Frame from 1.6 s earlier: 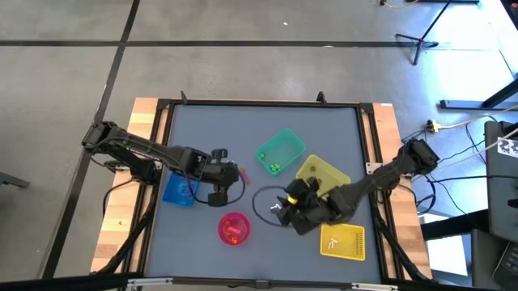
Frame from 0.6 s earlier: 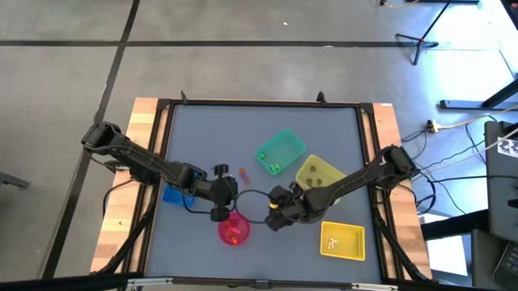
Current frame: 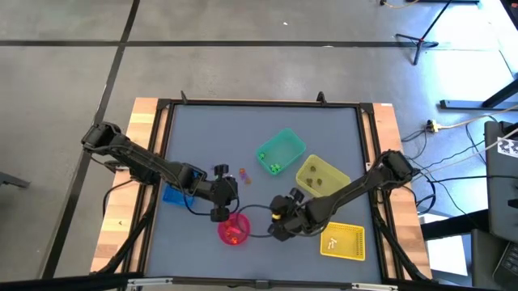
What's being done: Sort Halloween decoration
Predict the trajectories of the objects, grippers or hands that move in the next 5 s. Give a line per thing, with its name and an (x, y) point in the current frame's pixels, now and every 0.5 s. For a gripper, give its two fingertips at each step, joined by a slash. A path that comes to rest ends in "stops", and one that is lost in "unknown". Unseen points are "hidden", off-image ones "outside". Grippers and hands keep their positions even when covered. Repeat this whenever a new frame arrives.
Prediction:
white toy bone: hidden hidden hidden (263, 194) (255, 186) (252, 184) stops
robot's right gripper: (271, 213)/(276, 205) (271, 214)/(276, 206) (272, 215)/(276, 208) (274, 215)/(277, 209) (273, 213)/(275, 208) (272, 214)/(276, 207) (271, 214)/(275, 207) (272, 213)/(274, 209) (272, 214)/(274, 210) (267, 218)/(268, 214) (296, 191)/(296, 187)

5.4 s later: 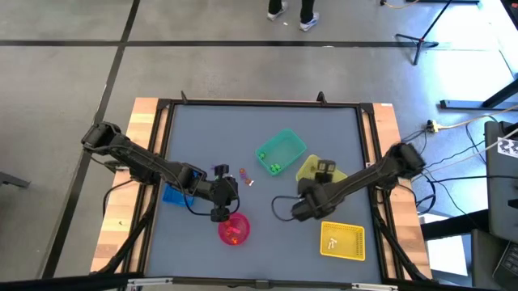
robot's left gripper: (239, 193)/(239, 198) (239, 192)/(239, 198) (240, 188)/(241, 193) (241, 165)/(244, 172) (241, 156)/(245, 162) (228, 156)/(231, 162) (225, 166)/(228, 172) (223, 166)/(225, 172) (222, 168)/(224, 174) stops

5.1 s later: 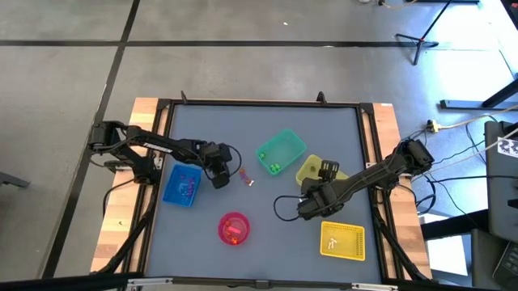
robot's left gripper: (227, 169)/(227, 169) (228, 171)/(228, 171) (196, 188)/(196, 188) (183, 184)/(183, 184) (180, 178)/(180, 184) (184, 180)/(184, 186) (185, 181)/(185, 187) (187, 182)/(187, 187) stops
robot's right gripper: (320, 186)/(323, 174) (314, 189)/(317, 177) (302, 196)/(305, 184) (290, 202)/(294, 190) (284, 203)/(291, 193) (286, 205)/(294, 197) (290, 204)/(299, 196) (293, 202)/(301, 194) (295, 202)/(302, 193) (299, 204)/(306, 195) (298, 200)/(304, 191)

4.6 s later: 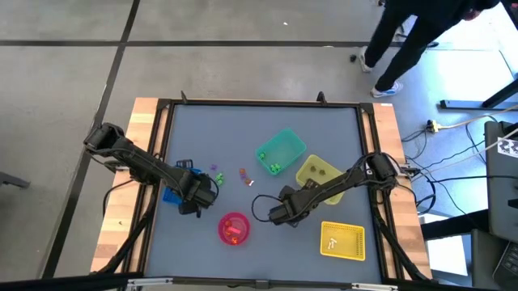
robot's right gripper: (300, 205)/(306, 196) (299, 201)/(304, 191) (298, 205)/(301, 194) (297, 207)/(300, 197) (297, 210)/(300, 199) (298, 223)/(300, 212) (301, 219)/(303, 207) (301, 216)/(301, 205) (301, 220)/(301, 208) (301, 221)/(299, 209) (300, 218)/(298, 206)

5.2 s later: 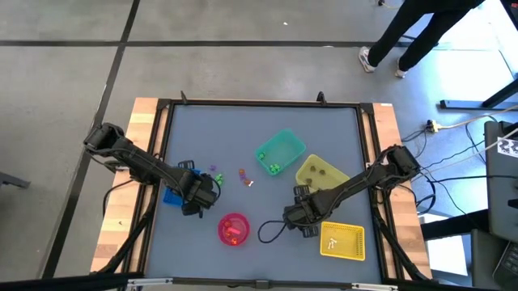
robot's left gripper: (192, 184)/(193, 190) (192, 184)/(193, 190) (192, 184)/(193, 190) (192, 184)/(193, 190) (192, 184)/(193, 190) (192, 184)/(193, 190) (192, 184)/(193, 190) (191, 183)/(193, 192) (204, 180)/(206, 191) (236, 170)/(240, 179) (230, 157)/(234, 166)
robot's right gripper: (301, 217)/(298, 207) (301, 218)/(300, 214) (301, 216)/(301, 215) (299, 217)/(298, 215) (298, 226)/(298, 224) (329, 240)/(329, 238) (336, 246)/(336, 244) (335, 244)/(335, 234) (332, 243)/(333, 231) (326, 237)/(326, 226) (322, 234)/(323, 223)

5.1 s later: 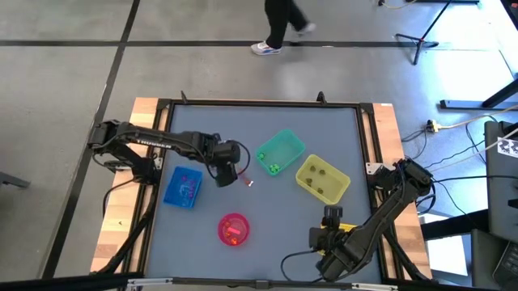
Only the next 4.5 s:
robot's left gripper: (228, 157)/(231, 167) (224, 159)/(223, 169) (213, 161)/(212, 170) (216, 164)/(215, 173) (214, 166)/(213, 175) stops

